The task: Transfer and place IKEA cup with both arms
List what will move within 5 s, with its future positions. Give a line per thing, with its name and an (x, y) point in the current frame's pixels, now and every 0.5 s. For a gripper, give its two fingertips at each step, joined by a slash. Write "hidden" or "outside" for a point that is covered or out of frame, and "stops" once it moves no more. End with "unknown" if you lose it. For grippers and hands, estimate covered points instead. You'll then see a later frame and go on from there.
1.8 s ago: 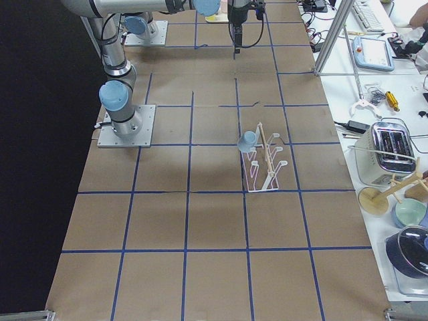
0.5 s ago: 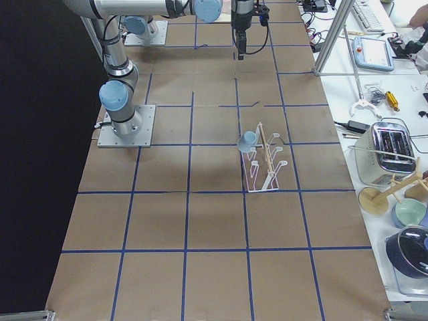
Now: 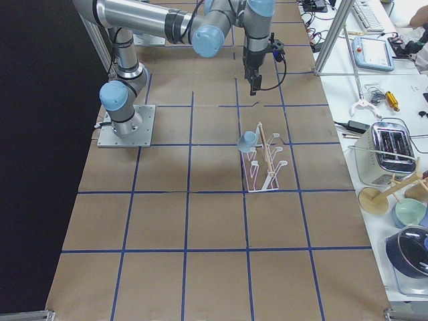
light blue cup: (247, 141) (247, 141) (247, 141) (247, 141) (247, 141) (247, 142) (246, 143) (246, 141) (248, 133) (251, 124) (251, 95)
robot's right gripper: (247, 79)/(252, 95) (253, 111)/(261, 128) (248, 120)/(255, 138) (245, 124)/(251, 141) (247, 129)/(253, 145) (246, 130)/(251, 147) (246, 132)/(250, 146) (245, 134)/(249, 146) (250, 128)/(254, 141) (250, 116)/(254, 128) (252, 86)/(257, 98)

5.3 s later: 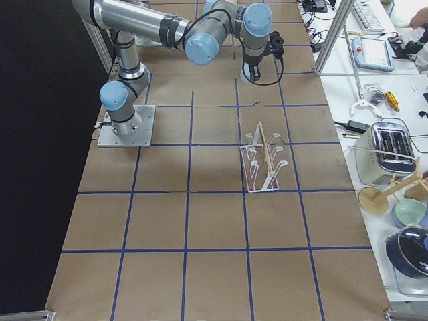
light blue cup: (248, 72) hidden (230, 12) (229, 10) (228, 7) (227, 5) (227, 5) (227, 5) (227, 5) (227, 5) hidden
robot's right gripper: (249, 62)/(252, 77) (238, 33)/(237, 49) (233, 15)/(231, 30) (228, 3)/(226, 17) (227, 2)/(225, 16) (227, 2)/(225, 16) (227, 2)/(225, 16) (227, 2)/(225, 16) (227, 2)/(225, 15) (227, 0)/(225, 17) (231, 3)/(227, 22)

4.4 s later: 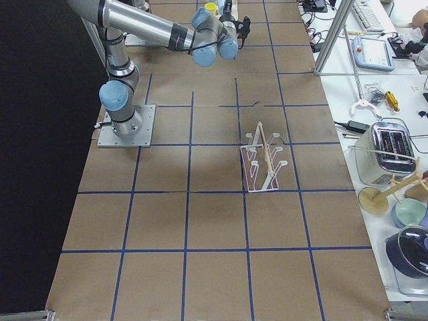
robot's left gripper: outside outside (223, 0)/outside (223, 8)/(223, 8) (232, 1)/(232, 1) (233, 2)/(233, 2) (229, 8)/(229, 8) (228, 11)/(228, 11) (228, 8)/(229, 12) outside/(232, 8) outside/(234, 2)
robot's right gripper: (227, 1)/(225, 16) (229, 0)/(226, 19) (232, 16)/(232, 37) (233, 32)/(236, 50) (238, 48)/(241, 60) (239, 43)/(239, 55) stops

